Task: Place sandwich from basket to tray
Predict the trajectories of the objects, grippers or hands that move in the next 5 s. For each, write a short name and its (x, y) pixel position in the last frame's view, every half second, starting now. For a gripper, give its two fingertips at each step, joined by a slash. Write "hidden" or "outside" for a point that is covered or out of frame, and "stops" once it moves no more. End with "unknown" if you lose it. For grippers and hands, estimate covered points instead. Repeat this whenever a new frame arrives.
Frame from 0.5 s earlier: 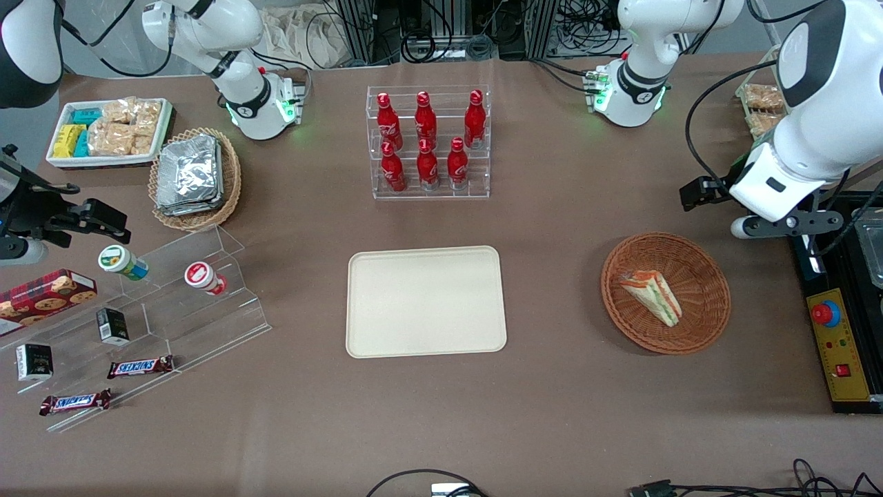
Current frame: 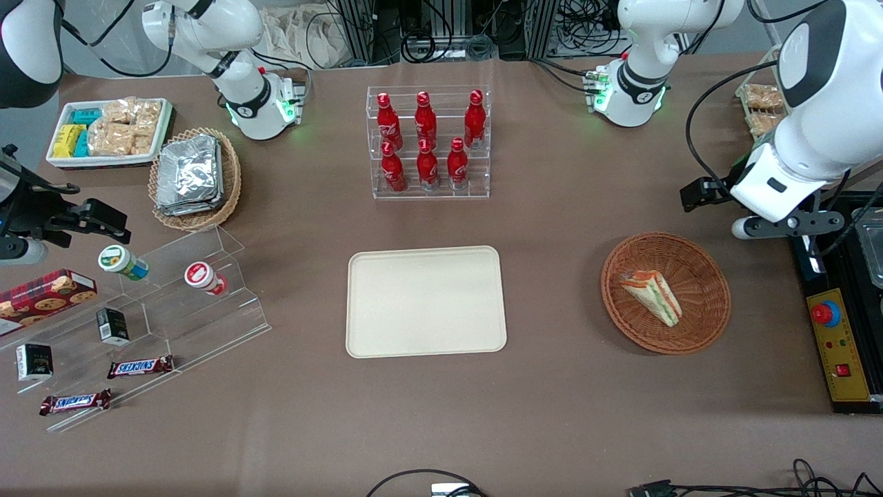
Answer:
wrapped triangular sandwich: (653, 295) (653, 295) (653, 295) (653, 295) (653, 295) (659, 291) (638, 288) (569, 294) (534, 297) (507, 299) (480, 301)
gripper: (687, 207)/(739, 203) (688, 217)/(737, 208) (673, 266)/(710, 244) (649, 295)/(678, 270) (637, 302)/(662, 279) (648, 290)/(660, 282) (638, 279)/(647, 276) (560, 284)/(570, 284) (499, 295)/(508, 295) (484, 291)/(492, 291) (474, 293)/(487, 292)

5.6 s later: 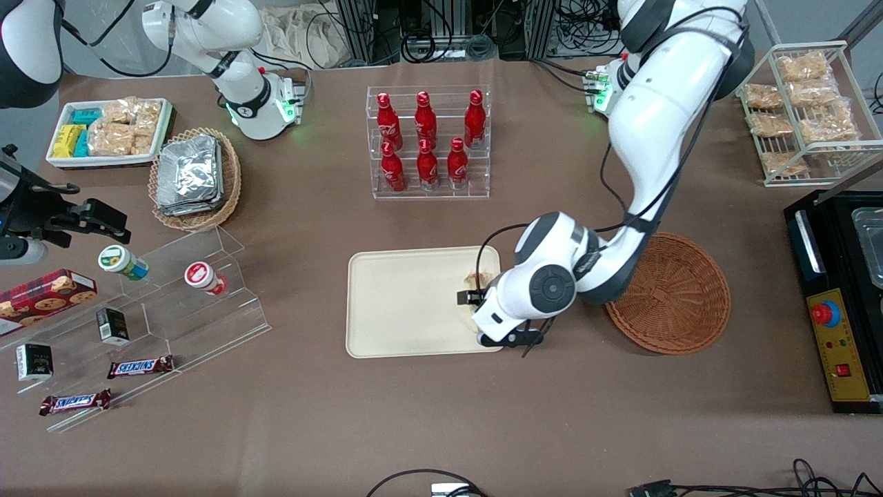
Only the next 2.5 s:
gripper: (468, 299)/(506, 298) (579, 266)/(626, 258) (692, 207)/(746, 206) (684, 209)/(737, 212) (681, 198)/(734, 199) (685, 200)/(739, 202)

